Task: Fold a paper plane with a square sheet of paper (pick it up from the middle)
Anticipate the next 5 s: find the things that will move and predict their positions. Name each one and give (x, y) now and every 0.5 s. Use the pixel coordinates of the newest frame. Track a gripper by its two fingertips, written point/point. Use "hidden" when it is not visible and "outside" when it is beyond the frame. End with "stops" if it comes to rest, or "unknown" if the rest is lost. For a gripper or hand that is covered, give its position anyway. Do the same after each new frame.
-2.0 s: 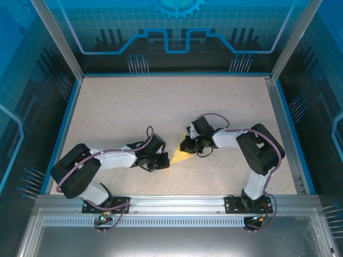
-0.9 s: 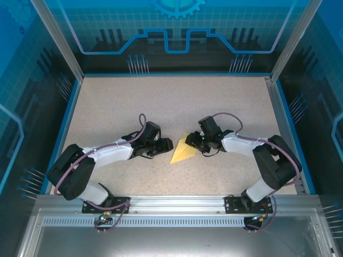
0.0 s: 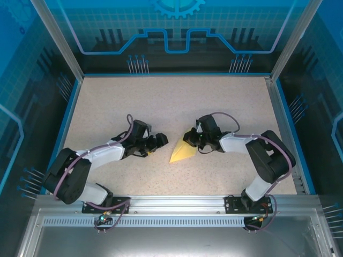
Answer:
yellow folded paper: (183, 148) (181, 123) (179, 124) (177, 126) (175, 127) (148, 132) (152, 136) (155, 139) (155, 139) (157, 140) (162, 142)
robot's left gripper: (155, 150)/(167, 142) (164, 138)/(171, 130) (172, 135)/(175, 131) (172, 133)/(173, 131) (169, 133)/(170, 133) (149, 133)/(149, 133) (150, 140)/(154, 141) (150, 136)/(163, 134) (120, 148)/(133, 139) (121, 148)/(133, 138) (128, 148)/(140, 139)
robot's right gripper: (183, 139)/(183, 139) (182, 119)/(182, 119) (179, 118)/(179, 119) (178, 121)/(178, 122) (181, 121)/(186, 126) (197, 131)/(210, 136) (205, 136)/(218, 142) (195, 141)/(209, 144) (144, 145)/(158, 144) (148, 151)/(160, 149) (169, 158)/(180, 152)

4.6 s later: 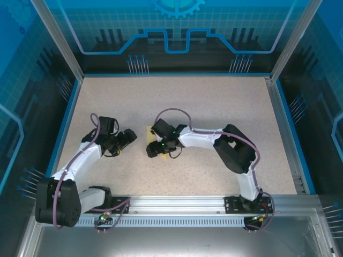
yellow folded paper: (157, 140) (163, 142) (170, 145) (171, 144) stops
robot's left gripper: (122, 148)/(134, 138) (130, 148)/(142, 139) (140, 151)/(150, 142) (151, 155)/(159, 147) (160, 153)/(167, 147) (162, 152)/(169, 146) (163, 152)/(168, 147) (165, 149)/(167, 148) (166, 149)/(167, 148) stops
robot's right gripper: (151, 153)/(163, 150) (168, 154)/(179, 150) (168, 149)/(178, 148) (171, 148)/(180, 149) (172, 147)/(180, 149) (172, 147)/(180, 149) (174, 147)/(180, 149) (174, 147)/(180, 149) (177, 146)/(185, 145) (176, 156)/(182, 150) (173, 153)/(177, 148)

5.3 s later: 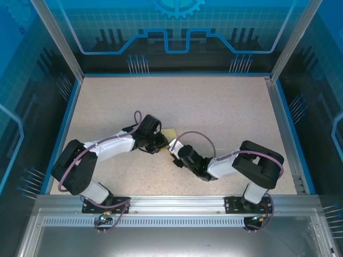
robot's left gripper: (164, 147)/(167, 145) (153, 141)/(161, 134) (157, 144)/(163, 139) (165, 143)/(169, 141) (167, 146)/(171, 143) (168, 146)/(172, 143) (170, 145)/(174, 142) (170, 146)/(174, 143) (170, 146)/(174, 143) stops
robot's right gripper: (173, 150)/(176, 148) (175, 154)/(176, 152) (176, 151)/(177, 150) (173, 153)/(174, 153) (172, 154)/(174, 153) (173, 153)/(176, 153) (177, 154)/(181, 153) (179, 157)/(181, 157) (177, 160)/(178, 159) stops

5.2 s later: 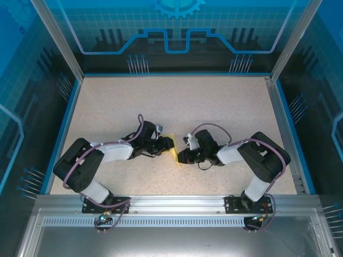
robot's right gripper: (176, 159)/(177, 159) (176, 160)/(178, 160) (176, 154)/(179, 153) (173, 154)/(177, 152) (172, 152)/(174, 151) (174, 151)/(175, 151) stops

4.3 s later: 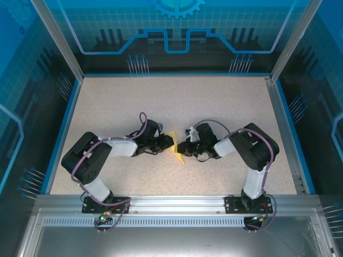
robot's right gripper: (176, 151)/(176, 151) (176, 151)/(176, 151) (174, 150)/(176, 151) (178, 153)/(180, 154) (179, 153)/(182, 154) (180, 152)/(182, 153) (179, 155)/(180, 155) (180, 157)/(181, 157) (180, 158)/(181, 159) (181, 161)/(181, 161) (180, 152)/(183, 152)

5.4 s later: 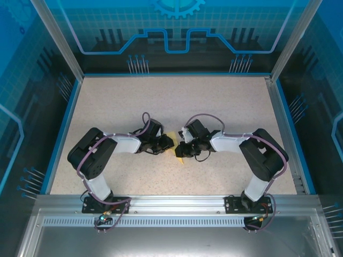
robot's left gripper: (171, 147)/(173, 146) (171, 147)/(173, 146) (171, 147)/(173, 146) (171, 148)/(173, 146) (171, 148)/(173, 146) (171, 148)/(173, 147) (171, 148)/(173, 147) (171, 148)/(174, 146) (175, 152)/(176, 151) (176, 154)/(177, 153) (173, 150)/(174, 149)
robot's right gripper: (176, 155)/(177, 155) (175, 157)/(176, 157) (175, 159)/(177, 159) (177, 162)/(179, 162) (181, 166)/(183, 166) (180, 155)/(182, 155) (178, 159)/(179, 158) stops

